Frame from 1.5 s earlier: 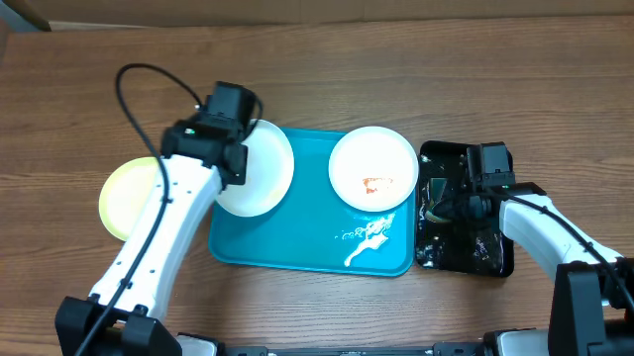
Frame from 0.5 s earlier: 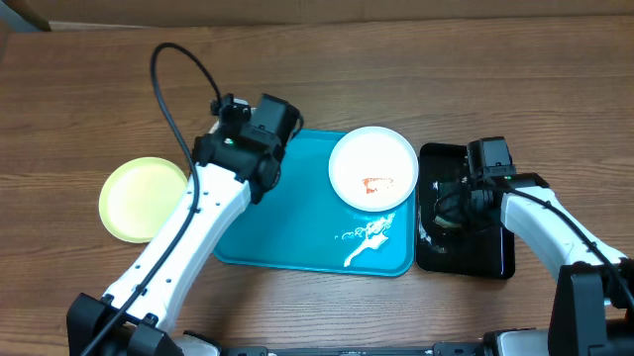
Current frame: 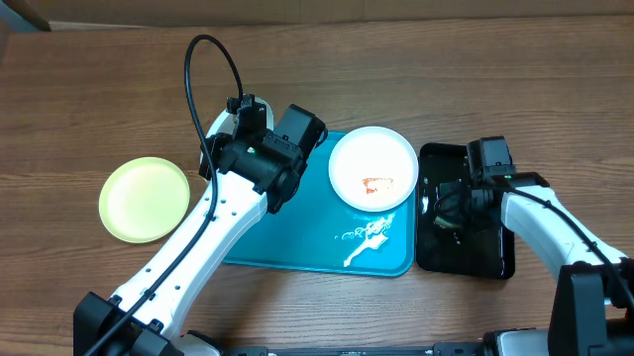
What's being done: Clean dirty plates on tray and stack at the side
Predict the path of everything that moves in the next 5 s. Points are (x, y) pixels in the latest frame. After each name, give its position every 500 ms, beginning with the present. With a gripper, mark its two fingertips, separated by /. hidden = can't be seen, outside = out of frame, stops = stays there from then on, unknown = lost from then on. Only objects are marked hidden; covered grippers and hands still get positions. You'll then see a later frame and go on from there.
plain white plate: (238, 139) (224, 150) (210, 161) (173, 170) (119, 179) (135, 192) (143, 199) stops
pinkish white plate: (373, 168) (373, 168) (373, 168) (373, 168) (373, 168) (373, 168) (373, 168) (373, 168) (362, 169) (333, 171) (310, 176)
robot's left gripper: (205, 146)/(205, 146) (208, 150)/(208, 150) (187, 166)/(187, 166) (109, 200)/(110, 200) (87, 214)/(88, 213) (98, 214)/(119, 189) (224, 139)/(255, 134) (288, 140)/(319, 144) (318, 160)/(343, 164) (322, 178)/(322, 178) (264, 176)/(264, 176)
robot's right gripper: (456, 213)/(456, 213) (463, 183)/(463, 183) (458, 215)/(458, 215) (455, 212)/(458, 213) (453, 213)/(457, 214) (448, 211)/(461, 215) (444, 210)/(464, 216) (453, 213)/(455, 214) stops

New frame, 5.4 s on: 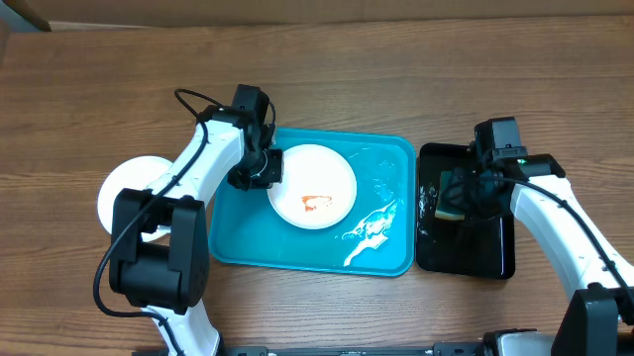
pinkish white plate: (312, 186) (311, 188) (311, 188) (313, 188) (321, 190) (330, 194) (330, 191) (329, 187) (330, 195) stops
green and yellow sponge: (452, 196) (449, 213) (451, 216) (434, 186) (382, 178) (329, 198) (335, 205) (343, 186) (351, 179) (354, 190) (337, 196)
robot's left gripper: (268, 185)/(268, 185) (268, 186)/(268, 186) (268, 186)/(268, 186) (268, 186)/(268, 186) (278, 187)/(278, 187) (287, 190)/(287, 190) stops
robot's right gripper: (458, 200)/(458, 200) (449, 217)/(463, 220) (455, 217)/(455, 218) (448, 178)/(448, 178) (373, 169)/(373, 169) (330, 207)/(330, 207) (349, 212)/(349, 212) (347, 176)/(347, 176) (356, 164)/(356, 164) (362, 191)/(362, 191) (339, 193)/(339, 193)

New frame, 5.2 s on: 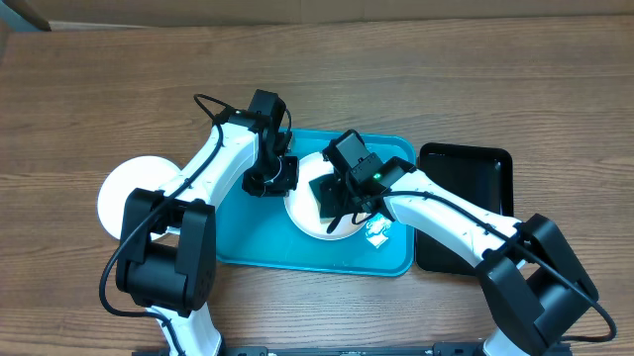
pinkish white plate: (330, 195) (327, 193) (316, 196) (297, 186) (277, 152) (266, 132) hidden hidden hidden (257, 144) (240, 120)
green and yellow sponge: (327, 196) (363, 176) (409, 172) (440, 181) (440, 195) (440, 205) (442, 209) (443, 207) (447, 186) (450, 191) (445, 204)
robot's left gripper: (286, 195)/(286, 195) (285, 194)/(285, 194) (259, 191)/(259, 191) (266, 185)/(266, 185) (228, 136)/(228, 136) (228, 122)/(228, 122) (228, 124)/(228, 124) (228, 125)/(228, 125) (233, 128)/(233, 128) (208, 143)/(208, 143) (193, 136)/(193, 136)
robot's right gripper: (333, 200)/(333, 200) (359, 200)/(359, 200) (423, 172)/(423, 172) (460, 182)/(460, 182) (458, 195)/(458, 196) (443, 212)/(443, 212) (450, 189)/(450, 189) (447, 214)/(447, 214) (454, 189)/(454, 189) (455, 193)/(455, 193) (443, 209)/(461, 214)

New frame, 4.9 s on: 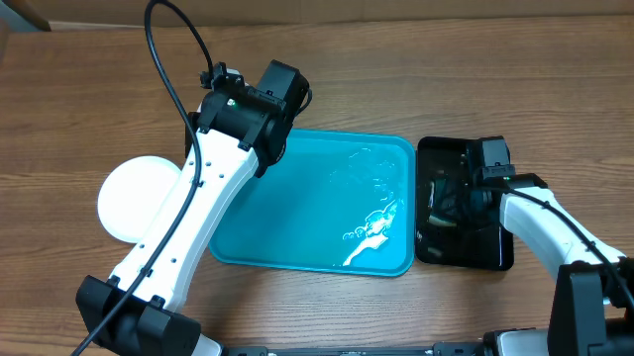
pinkish white plate: (241, 121) (225, 131) (184, 147) (141, 156) (139, 179) (143, 198) stops
robot's left gripper: (193, 136)/(193, 136) (181, 140)/(181, 140) (143, 167)/(144, 167) (98, 188)/(98, 188) (101, 215)/(101, 215) (94, 231)/(124, 198) (175, 191)/(221, 178) (174, 205)/(224, 194) (164, 225)/(223, 224) (200, 233)/(251, 248) (198, 232)/(249, 248)
robot's right gripper: (444, 207)/(458, 211) (451, 178)/(472, 184) (457, 176)/(479, 182) (457, 178)/(479, 183) (457, 178)/(479, 184) (456, 175)/(480, 181) (424, 164)/(454, 168) (437, 171)/(488, 178) (457, 211)/(510, 214) (463, 212)/(517, 216) (463, 211)/(518, 216)

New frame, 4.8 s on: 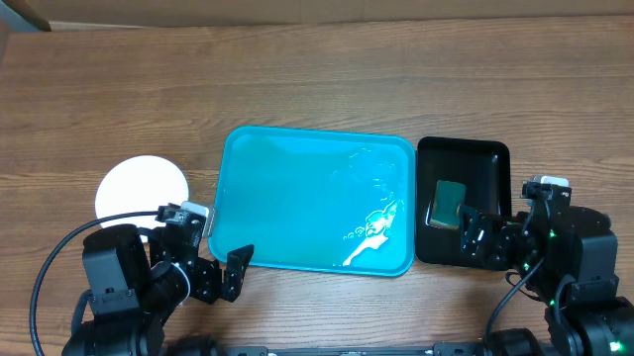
robot's left gripper: (200, 232)/(251, 248) (197, 233)/(249, 248) (197, 233)/(248, 248) (196, 233)/(248, 248) (196, 233)/(248, 248) (196, 233)/(248, 248) (196, 233)/(248, 248) (198, 216)/(251, 238) (209, 197)/(262, 216) (189, 205)/(243, 210) (192, 208)/(245, 213)
robot's right gripper: (463, 211)/(518, 216) (463, 211)/(518, 216) (489, 188)/(547, 194) (490, 190)/(548, 192) (474, 197)/(530, 197) (468, 201)/(523, 199) stops

